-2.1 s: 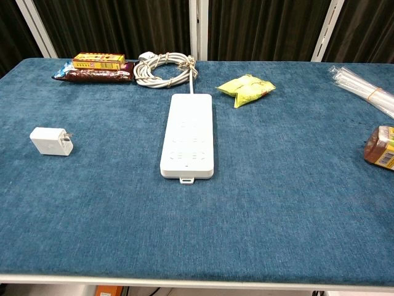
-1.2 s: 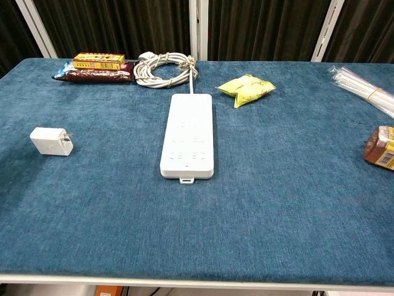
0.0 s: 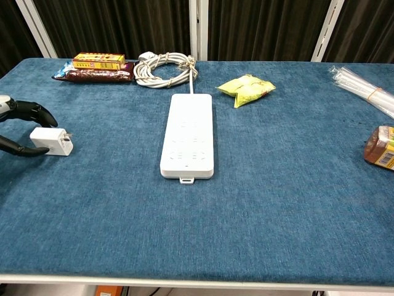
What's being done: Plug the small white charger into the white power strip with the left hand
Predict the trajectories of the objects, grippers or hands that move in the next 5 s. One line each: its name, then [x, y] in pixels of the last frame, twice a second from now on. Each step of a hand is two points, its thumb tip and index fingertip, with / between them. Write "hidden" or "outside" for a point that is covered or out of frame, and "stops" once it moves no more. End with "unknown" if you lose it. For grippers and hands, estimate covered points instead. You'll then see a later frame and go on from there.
small white charger: [52, 141] [66, 137] [89, 134] [99, 132] [102, 132] [99, 134] [99, 134] [100, 135] [111, 116] [138, 99] [166, 101]
five-fingered robot hand: [48, 149]/[56, 125] [65, 145]/[66, 126] [85, 141]/[92, 122] [93, 138]/[107, 119] [93, 137]/[117, 116] [91, 141]/[113, 116] [91, 141]/[104, 117] [96, 144]/[105, 123] [109, 123]/[116, 102] [136, 106]/[143, 85] [166, 107]/[173, 87]

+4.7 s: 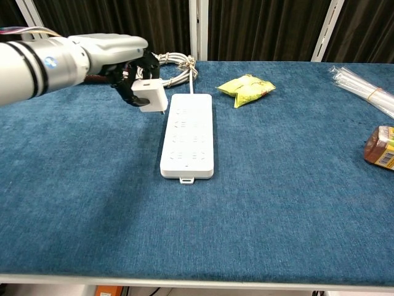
small white charger: [150, 96] [177, 104] [175, 108] [174, 109] [172, 110] [172, 111] stops
five-fingered robot hand: [148, 102]/[156, 81] [177, 111]/[184, 91] [175, 114]/[180, 94] [174, 115]/[180, 95] [172, 116]/[178, 95] [171, 119]/[179, 97] [173, 122]/[182, 101] [174, 120]/[190, 95] [167, 99]/[197, 73] [175, 67]/[193, 61] [205, 51]/[190, 61]

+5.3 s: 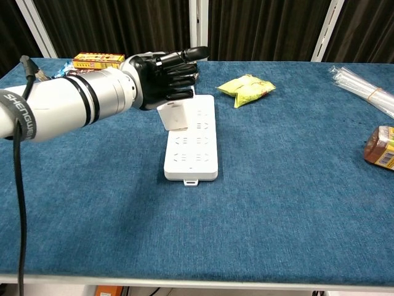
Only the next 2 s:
five-fingered robot hand: [207, 52]/[195, 66] [215, 55]/[201, 68] [221, 58]/[207, 72] [221, 57]/[207, 70] [214, 36]/[203, 52]

